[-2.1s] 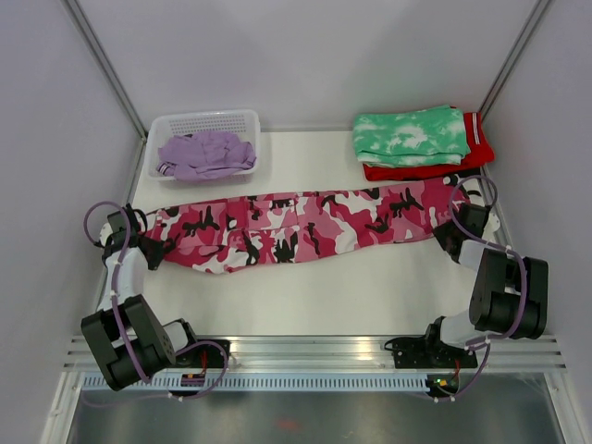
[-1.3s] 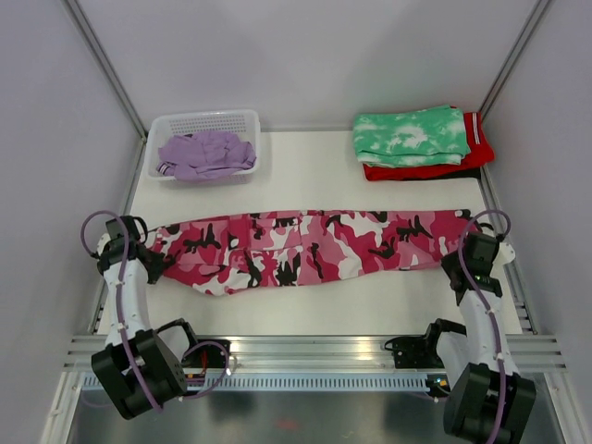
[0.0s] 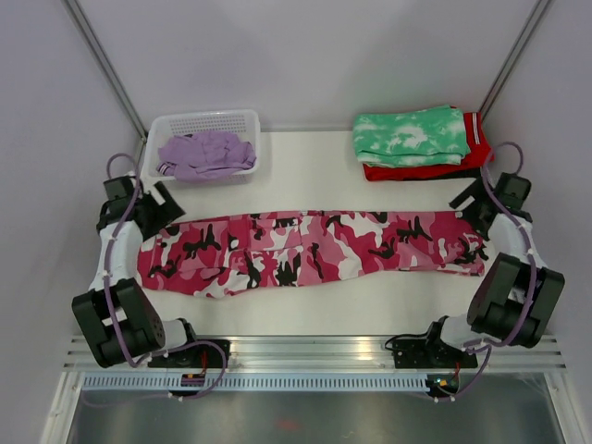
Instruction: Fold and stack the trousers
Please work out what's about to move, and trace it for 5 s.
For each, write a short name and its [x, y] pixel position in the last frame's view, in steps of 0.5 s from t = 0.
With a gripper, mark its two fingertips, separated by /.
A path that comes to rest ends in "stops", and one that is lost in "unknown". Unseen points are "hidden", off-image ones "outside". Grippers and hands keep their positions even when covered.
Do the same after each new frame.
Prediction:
robot's left gripper: [160, 229]/[184, 212] [184, 220]/[208, 207] [184, 227]/[208, 213] [184, 231]/[208, 217] [184, 228]/[208, 214] [179, 234]/[205, 220] [177, 236]/[202, 222] [181, 236]/[206, 222] stops
robot's right gripper: [451, 205]/[472, 226] [465, 220]/[492, 236] [464, 233]/[491, 248] [474, 236]/[474, 236] [383, 192]/[383, 192] [298, 239]/[298, 239] [385, 199]/[385, 199] [482, 248]/[482, 248] [472, 237]/[503, 252] [467, 247]/[494, 264] [471, 247]/[486, 258]

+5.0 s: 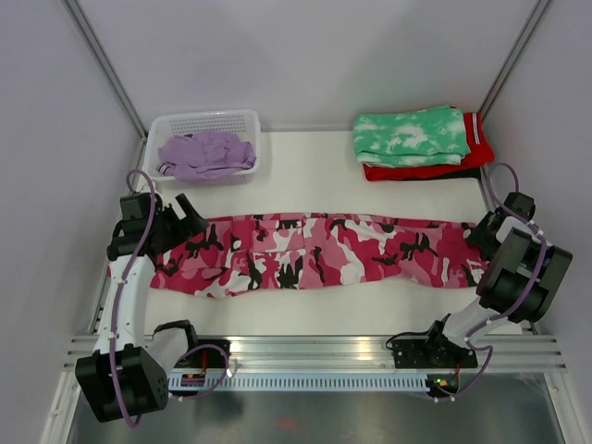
pink camouflage trousers: [296, 253] [284, 252] [266, 251] [252, 253] [249, 253] stops
robot's left gripper: [182, 238]/[207, 224] [182, 238]/[207, 224] [182, 238]/[207, 224] [179, 240]/[204, 226] [179, 243]/[204, 228] [178, 245]/[203, 230] [214, 239]/[239, 229] [248, 248]/[274, 245] [259, 258]/[259, 258] [251, 252]/[251, 252] [227, 263]/[256, 254]
robot's right gripper: [471, 247]/[487, 258] [470, 248]/[470, 248] [383, 209]/[383, 209] [300, 234]/[300, 234] [284, 222]/[284, 222] [258, 234]/[280, 234] [320, 190]/[349, 195] [355, 229]/[383, 234] [351, 232]/[380, 237] [349, 242]/[376, 247] [348, 248]/[368, 252]

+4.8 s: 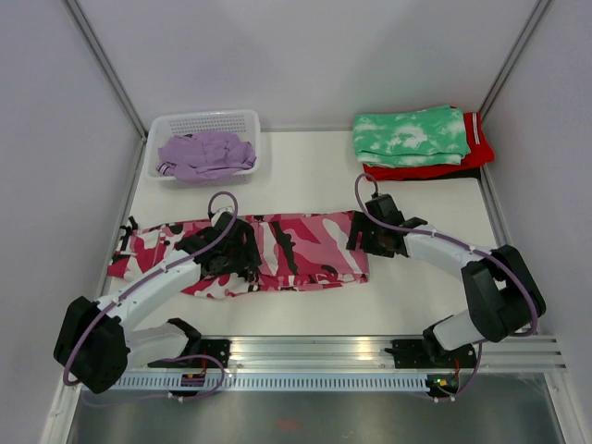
pink camouflage trousers: [246, 253] [246, 253] [269, 250] [319, 243] [305, 242] [287, 243] [274, 242] stops
robot's left gripper: [230, 268]/[258, 261] [225, 258]/[255, 249] [208, 257]/[235, 242] [179, 256]/[202, 234] [168, 266]/[185, 240] [155, 274]/[166, 245] [153, 275]/[165, 246] [157, 275]/[169, 247] [164, 266]/[176, 238] [230, 230]/[247, 222] [228, 255]/[228, 255]
robot's right gripper: [347, 247]/[372, 251] [353, 251]/[356, 252] [379, 241]/[379, 241] [441, 214]/[441, 214] [361, 197]/[361, 197] [263, 219]/[263, 219] [237, 241]/[237, 241] [221, 241]/[221, 241] [208, 240]/[233, 232] [337, 198]/[362, 200] [333, 224]/[357, 225]

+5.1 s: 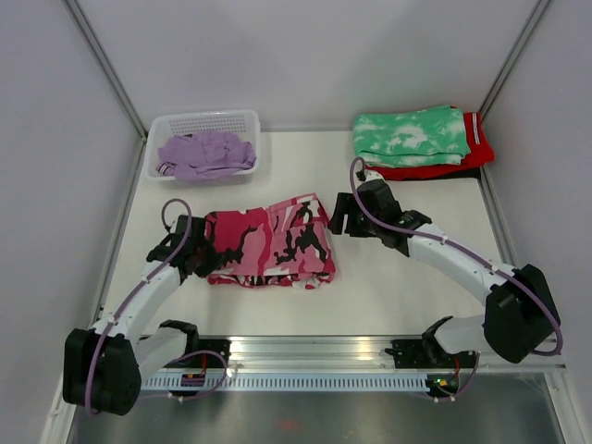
pink camouflage trousers: [270, 244] [270, 245] [270, 245] [274, 244] [279, 241] [322, 191] [389, 113] [411, 115] [420, 120] [426, 127] [426, 127]
robot's left gripper: [220, 263]/[220, 263] [208, 264]/[214, 259] [199, 250]/[223, 235] [197, 253]/[220, 238] [220, 247]/[222, 246] [260, 214]/[260, 214] [337, 117]/[337, 117] [357, 118]/[357, 118] [367, 125]/[367, 125] [331, 122]/[344, 109] [375, 96]/[375, 96]
robot's right gripper: [328, 226]/[351, 227] [309, 257]/[325, 255] [312, 251]/[339, 248] [306, 241]/[331, 241] [313, 245]/[315, 245] [346, 181]/[346, 181] [435, 112]/[435, 112] [454, 114]/[454, 114] [466, 112]/[466, 112] [481, 105]/[504, 114] [471, 102]/[471, 102]

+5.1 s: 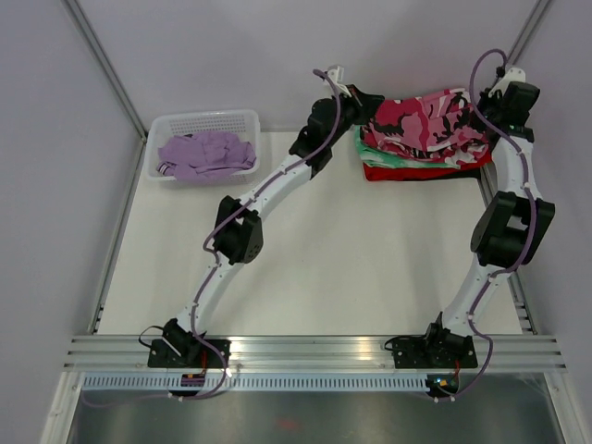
purple trousers: [206, 155] [206, 155] [206, 155] [206, 155] [206, 155] [206, 155] [208, 154] [215, 131] [242, 170] [270, 214] [298, 258]
robot's left gripper: [384, 98]/[384, 98] [382, 147]/[382, 147] [366, 137]/[383, 132] [209, 142]/[233, 125] [176, 194]/[195, 174] [187, 184]/[197, 172] [194, 144]/[194, 144] [202, 63]/[202, 63] [312, 165]/[312, 165] [297, 203]/[325, 205] [269, 281]/[297, 287]
robot's right gripper: [472, 114]/[472, 114] [484, 145]/[484, 145] [472, 101]/[481, 103] [373, 154]/[397, 151] [347, 206]/[370, 204] [352, 206]/[377, 204] [354, 203]/[380, 203] [369, 180]/[398, 186] [408, 181]/[440, 194] [376, 223]/[404, 227] [362, 266]/[385, 270]

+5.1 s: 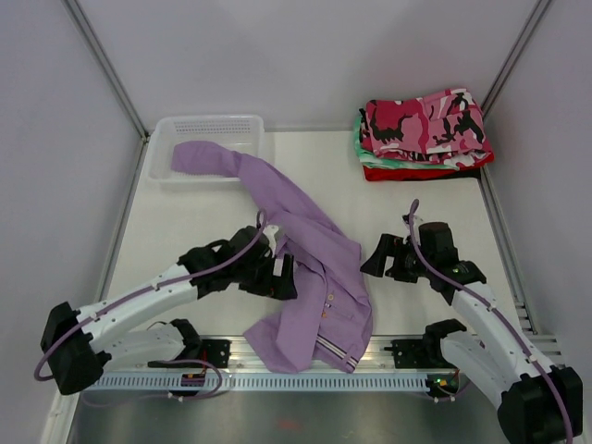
purple trousers: [302, 264] [302, 262] [307, 245] [315, 201] [310, 196] [310, 242] [316, 242] [316, 241] [315, 237] [308, 226] [295, 210]
robot's left gripper: [269, 288]/[296, 294] [295, 326]/[307, 333] [264, 215]/[264, 215] [185, 146]/[185, 146] [136, 120]/[136, 120] [153, 196]/[153, 196] [182, 204]/[182, 204] [190, 199]/[190, 199] [188, 190]/[188, 190] [171, 164]/[171, 164] [114, 150]/[114, 150]
robot's right gripper: [361, 268]/[383, 272] [353, 279]/[374, 282] [350, 287]/[362, 288] [399, 181]/[399, 181] [414, 189]/[414, 189] [392, 250]/[392, 250] [370, 222]/[398, 220] [353, 286]/[374, 281] [345, 291]/[364, 286] [357, 264]/[357, 264] [425, 211]/[425, 211]

